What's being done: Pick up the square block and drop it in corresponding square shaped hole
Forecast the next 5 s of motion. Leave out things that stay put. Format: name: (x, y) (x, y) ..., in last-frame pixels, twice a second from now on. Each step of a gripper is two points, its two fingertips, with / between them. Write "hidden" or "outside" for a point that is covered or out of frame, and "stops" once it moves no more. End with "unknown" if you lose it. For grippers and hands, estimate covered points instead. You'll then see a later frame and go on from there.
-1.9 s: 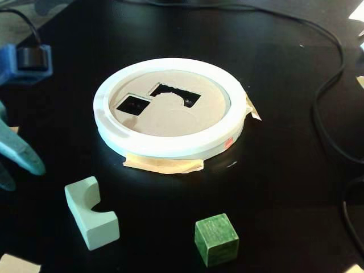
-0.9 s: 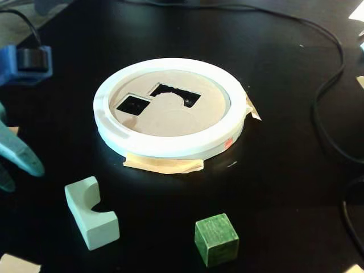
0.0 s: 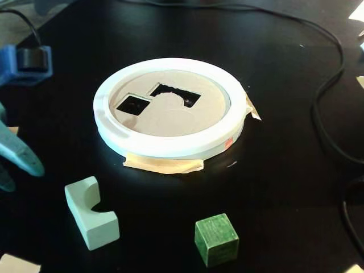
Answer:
gripper: (21, 196)/(53, 190) (21, 196)/(53, 190) (31, 179)/(58, 162) (69, 110)/(114, 89) (170, 168)/(216, 194) (193, 213)/(230, 258) (214, 228)/outside (215, 231)/(236, 260) (209, 240)/(226, 266) (206, 243)/(223, 270) (206, 243)/(220, 266)

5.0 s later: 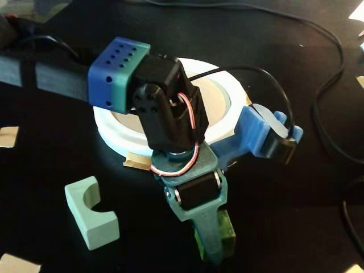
green wooden cube: (215, 236) (222, 197) (190, 97) (179, 29) (148, 28) (126, 64) (133, 82) (135, 91) (134, 93) (134, 96) (134, 99)
gripper: (206, 243)/(220, 266) (216, 215)/(226, 229) (183, 102)/(195, 109) (177, 42)/(193, 43) (134, 43)/(150, 44) (118, 73)/(135, 75) (126, 97)/(141, 99) (128, 102)/(143, 103) (134, 98)/(150, 99) (126, 105)/(164, 107) (96, 84)/(135, 91)

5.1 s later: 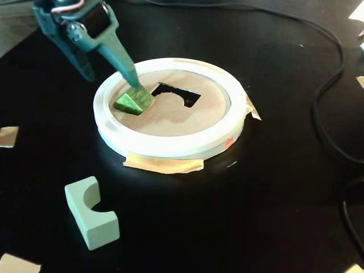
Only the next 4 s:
gripper: (96, 82)/(135, 88) (125, 90)/(162, 94) (133, 104)/(169, 108) (128, 97)/(164, 100) (90, 85)/(129, 89) (21, 156)/(36, 156) (17, 202)/(27, 198) (15, 214)/(26, 215) (14, 214)/(25, 216)

